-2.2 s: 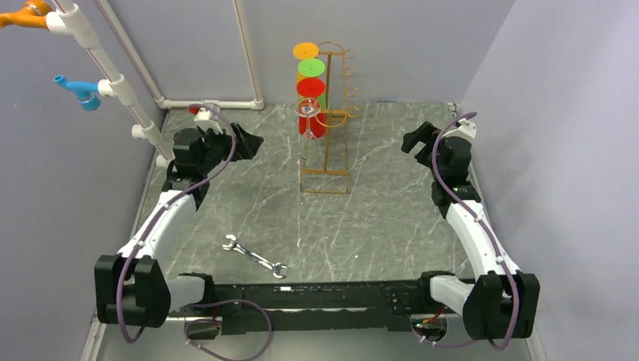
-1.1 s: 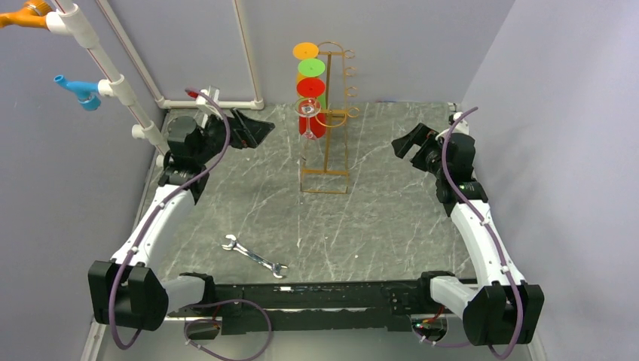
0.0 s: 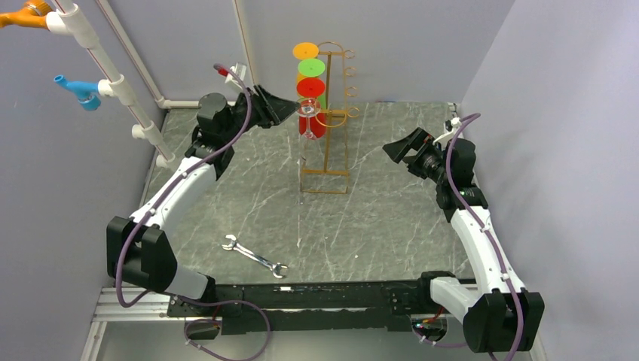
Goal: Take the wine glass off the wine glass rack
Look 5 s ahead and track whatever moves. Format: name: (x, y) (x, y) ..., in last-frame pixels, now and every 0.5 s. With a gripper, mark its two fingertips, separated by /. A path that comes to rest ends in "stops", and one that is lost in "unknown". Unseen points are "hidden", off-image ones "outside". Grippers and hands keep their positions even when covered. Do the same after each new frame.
clear wine glass: (309, 125) (309, 125) (309, 125) (309, 125) (308, 124) (306, 121) (303, 118) (300, 117) (296, 115) (285, 114) (270, 116)
orange plastic wine glass: (306, 73) (306, 73) (306, 73) (306, 73) (305, 72) (301, 75) (263, 113) (235, 153) (228, 167) (236, 153) (242, 142)
robot's left gripper: (290, 105)/(299, 104) (295, 100)/(304, 97) (290, 105)/(303, 101) (295, 107)/(304, 104) (297, 106)/(302, 104) (296, 103)/(298, 103) (295, 102)/(296, 101) (294, 102)/(296, 101) (286, 95)/(287, 94) (276, 96)/(277, 95) (258, 102)/(259, 101)

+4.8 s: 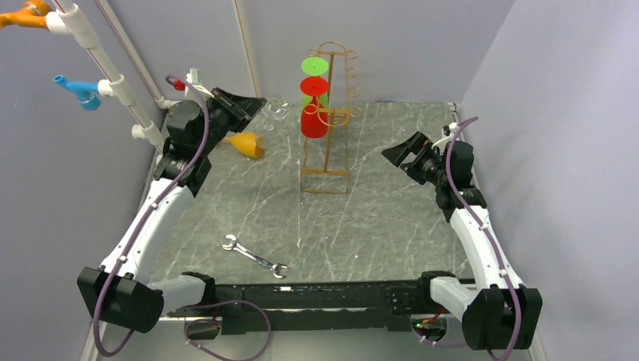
clear wine glass: (274, 113) (263, 123) (256, 148) (263, 173) (267, 183) (271, 189) (275, 189) (275, 180) (274, 174) (268, 191) (270, 198)
orange plastic wine glass: (241, 144) (246, 138) (248, 145) (231, 153) (229, 157) (230, 157) (232, 155) (235, 150) (238, 145) stops
robot's left gripper: (263, 100)/(264, 99) (250, 111)/(251, 110) (245, 136)/(246, 136) (255, 161)/(255, 161) (259, 170)/(260, 171) (263, 173)/(263, 174) (265, 175)/(266, 176) (266, 180)/(266, 181) (256, 168)/(267, 195) (233, 160)/(255, 181) (226, 163)/(251, 169)
robot's right gripper: (384, 152)/(401, 165) (377, 160)/(389, 168) (374, 169)/(384, 181) (361, 180)/(369, 196) (332, 181)/(337, 201) (296, 174)/(297, 197) (273, 160)/(270, 185) (258, 173)/(257, 175) (255, 179)/(254, 181) (249, 209)/(250, 211) (264, 222)/(265, 222)

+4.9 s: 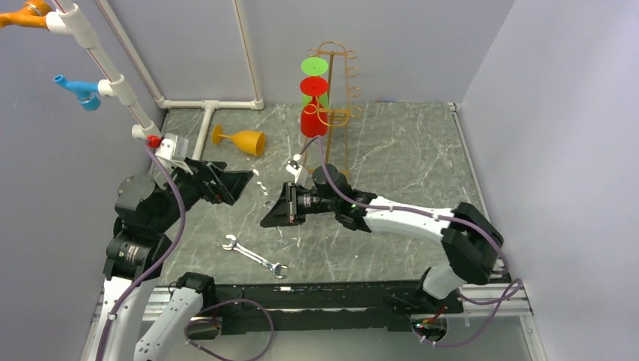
clear wine glass: (268, 198) (286, 197) (298, 195) (297, 189) (295, 197) (289, 205) stops
robot's left gripper: (226, 162)/(251, 170) (239, 167)/(258, 172) (259, 172)/(270, 179) (274, 178)/(274, 194) (277, 173)/(276, 192) (282, 179)/(284, 194) (282, 187)/(284, 203) (283, 190)/(285, 204) stops
robot's right gripper: (261, 224)/(262, 224) (283, 218)/(284, 218) (291, 216)/(292, 215) (285, 209)/(286, 208) (284, 222)/(285, 221) (288, 234)/(288, 232) (288, 234)/(289, 232) (289, 236)/(289, 234) (289, 239)/(289, 237) (289, 238)/(289, 236) (287, 238)/(290, 222)

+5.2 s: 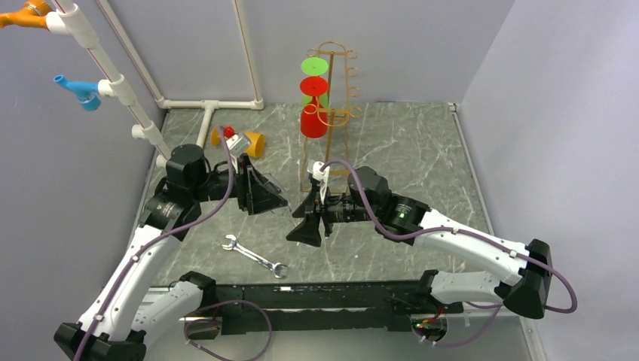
clear wine glass: (286, 208) (297, 206) (310, 203) (338, 199) (348, 200) stops
robot's left gripper: (281, 190)/(287, 200) (278, 182)/(287, 192) (307, 188)/(318, 200) (336, 181)/(347, 195) (353, 190)/(363, 207) (355, 190)/(365, 206) (353, 185)/(368, 209) (352, 175)/(369, 203) (301, 145)/(330, 170) (241, 145)/(274, 156) (231, 162)/(258, 170)
robot's right gripper: (286, 237)/(292, 216) (292, 223)/(303, 201) (328, 170)/(357, 163) (369, 141)/(403, 145) (384, 141)/(418, 147) (385, 142)/(419, 148) (382, 144)/(416, 149) (382, 143)/(416, 148) (381, 141)/(415, 146) (378, 142)/(411, 146) (374, 147)/(406, 150)

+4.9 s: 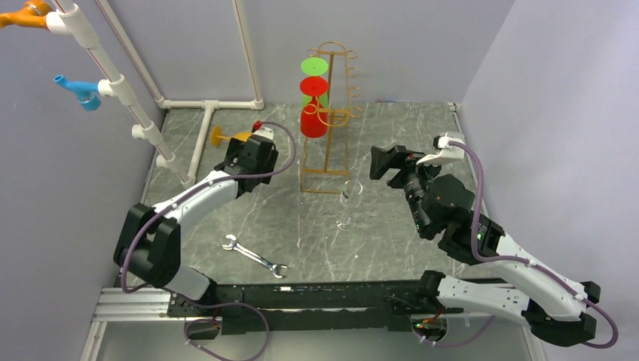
orange plastic wine glass: (240, 143) (240, 143) (240, 143) (240, 143) (240, 141) (243, 136) (242, 136) (241, 136) (240, 134) (240, 132) (238, 129)
robot's left gripper: (232, 163)/(259, 171) (234, 158)/(256, 166) (234, 144)/(255, 151) (238, 140)/(259, 148) (237, 138)/(255, 145) (242, 142)/(246, 143) (232, 131)/(246, 135) (229, 136)/(248, 143) (232, 134)/(245, 142) (234, 126)/(235, 126) (231, 123)/(231, 123)
robot's right gripper: (374, 146)/(407, 149) (367, 150)/(400, 151) (360, 151)/(393, 152) (357, 152)/(390, 152) (357, 151)/(390, 150) (358, 150)/(391, 149) (358, 150)/(391, 149) (359, 150)/(393, 149) (356, 150)/(391, 149) (351, 150)/(386, 147) (350, 149)/(384, 146)

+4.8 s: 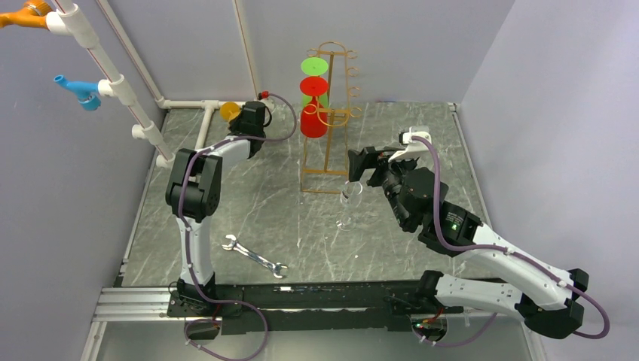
orange plastic wine glass: (241, 131) (235, 128) (234, 124) (237, 122) (245, 142) (258, 167) (273, 186) (286, 195) (292, 207) stops
robot's left gripper: (232, 123)/(232, 123) (227, 127)/(227, 127) (221, 126)/(221, 126) (219, 125)/(219, 125) (229, 148)/(229, 148) (239, 173)/(239, 173) (254, 188)/(254, 188) (267, 193)/(267, 193) (275, 204)/(275, 204) (268, 202)/(286, 205) (256, 179)/(280, 183)
robot's right gripper: (350, 149)/(385, 146) (350, 148)/(384, 145) (353, 147)/(387, 145) (356, 149)/(388, 148) (355, 152)/(388, 150) (355, 152)/(387, 150) (354, 152)/(386, 150) (319, 176)/(348, 165) (322, 182)/(350, 172) (324, 181)/(353, 171) (327, 169)/(357, 158)

